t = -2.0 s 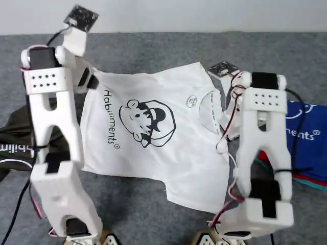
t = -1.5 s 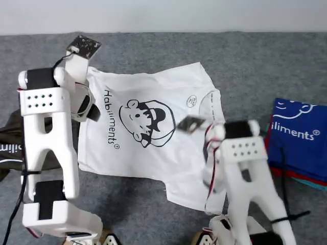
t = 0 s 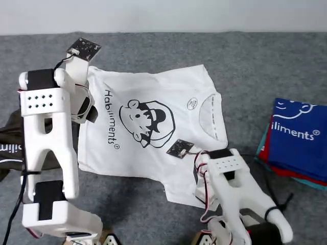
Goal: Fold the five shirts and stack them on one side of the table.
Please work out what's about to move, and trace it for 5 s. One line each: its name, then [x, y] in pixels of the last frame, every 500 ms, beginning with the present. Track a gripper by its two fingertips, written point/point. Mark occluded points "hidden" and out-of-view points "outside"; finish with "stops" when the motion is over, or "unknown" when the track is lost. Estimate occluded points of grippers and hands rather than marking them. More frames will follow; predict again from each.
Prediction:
white printed T-shirt: [156, 132] [156, 129] [156, 127] [156, 126] [157, 116] [157, 90] [167, 96] [172, 107] [174, 117] [173, 114] [171, 102]
left gripper: [95, 122]/[78, 118] [97, 153]/[78, 150] [98, 170]/[79, 166] [96, 176]/[82, 170] [92, 161]/[88, 160] [84, 104]/[81, 105] [41, 61]/[37, 65] [49, 62]/[45, 65] [72, 72]/[68, 75] [86, 68]/[83, 71] [96, 56]/[92, 58]
right gripper: [201, 200]/[209, 203] [210, 186]/[215, 189] [214, 181]/[218, 183] [216, 178]/[220, 179] [225, 157]/[229, 159] [239, 97]/[244, 96] [287, 42]/[299, 37] [281, 43]/[292, 38] [259, 58]/[267, 54] [246, 50]/[252, 47] [239, 27]/[246, 24]

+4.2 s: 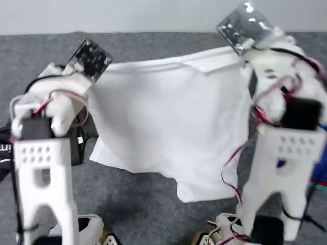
white printed T-shirt: [175, 121] [172, 110] [170, 98] [169, 94] [172, 102] [174, 111] [175, 116] [175, 117] [175, 117] stops
left gripper: [81, 76]/[77, 79] [90, 63]/[86, 66] [99, 51]/[96, 53] [105, 50]/[101, 53] [105, 68]/[101, 70] [105, 85]/[101, 87] [105, 99]/[100, 100] [105, 107]/[97, 106] [105, 115]/[93, 112] [103, 121]/[93, 119] [101, 127]/[96, 125]
right gripper: [250, 64]/[256, 60] [243, 41]/[250, 38] [237, 18]/[243, 15] [232, 18]/[238, 16] [231, 52]/[236, 52] [230, 87]/[235, 88] [229, 110]/[234, 112] [230, 117]/[235, 118] [231, 123]/[236, 125] [232, 125]/[237, 126] [232, 123]/[239, 124]

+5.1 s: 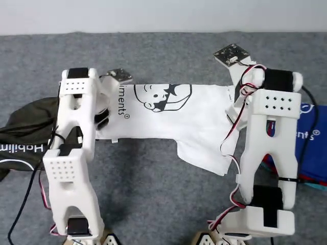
white printed T-shirt: [172, 118] [172, 118] [172, 118] [172, 118] [172, 118] [169, 115] [167, 113] [165, 112] stops
left gripper: [101, 128]/[96, 127] [144, 142]/[139, 137] [187, 156]/[182, 148] [203, 169]/[200, 156] [204, 172]/[203, 163] [208, 155]/[206, 149] [201, 137]/[199, 133] [188, 122]/[185, 118] [188, 120]/[185, 116] [192, 122]/[188, 118] [188, 126]/[185, 121]
right gripper: [232, 122]/[239, 124] [257, 147]/[265, 149] [281, 171]/[290, 174] [283, 192]/[292, 196] [283, 197]/[292, 201] stops

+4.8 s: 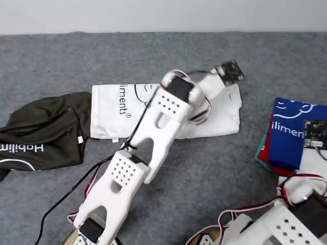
left gripper: [194, 124]/[190, 118] [180, 130]/[177, 125] [177, 132]/[173, 126] [181, 130]/[177, 124] [185, 129]/[181, 122] [183, 128]/[179, 121] [180, 128]/[175, 120] [177, 127]/[172, 120] [179, 124]/[175, 118] [182, 120]/[178, 115] [156, 100]/[151, 97]

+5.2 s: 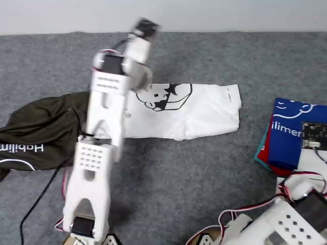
white printed T-shirt: [165, 111] [165, 111] [165, 111] [165, 111] [165, 111] [165, 111] [165, 111] [162, 110] [159, 108] [169, 107] [182, 108]
dark olive T-shirt: [42, 134] [42, 134] [38, 135] [30, 137] stops
left gripper: [137, 91]/[132, 88] [67, 112]/[62, 113] [41, 130]/[37, 132] [10, 135]/[6, 138] [52, 110]/[39, 114] [108, 116]/[87, 115] [110, 118]/[91, 116] [103, 112]/[99, 111] [106, 101]/[102, 99] [139, 91]/[135, 89] [172, 98]/[168, 95]

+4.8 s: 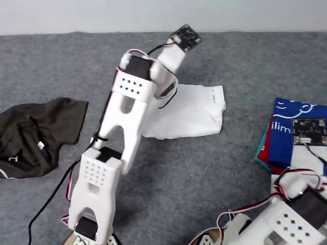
white printed T-shirt: [179, 107] [186, 109] [188, 110] [190, 111] [191, 113] [193, 117] stops
left gripper: [165, 95]/[160, 92] [184, 104]/[180, 100] [189, 108]/[185, 103] [184, 109]/[179, 104] [183, 115]/[179, 110] [194, 121]/[191, 116] [178, 114]/[174, 109] [206, 140]/[203, 134] [198, 136]/[195, 130] [190, 131]/[186, 126] [172, 116]/[168, 112]

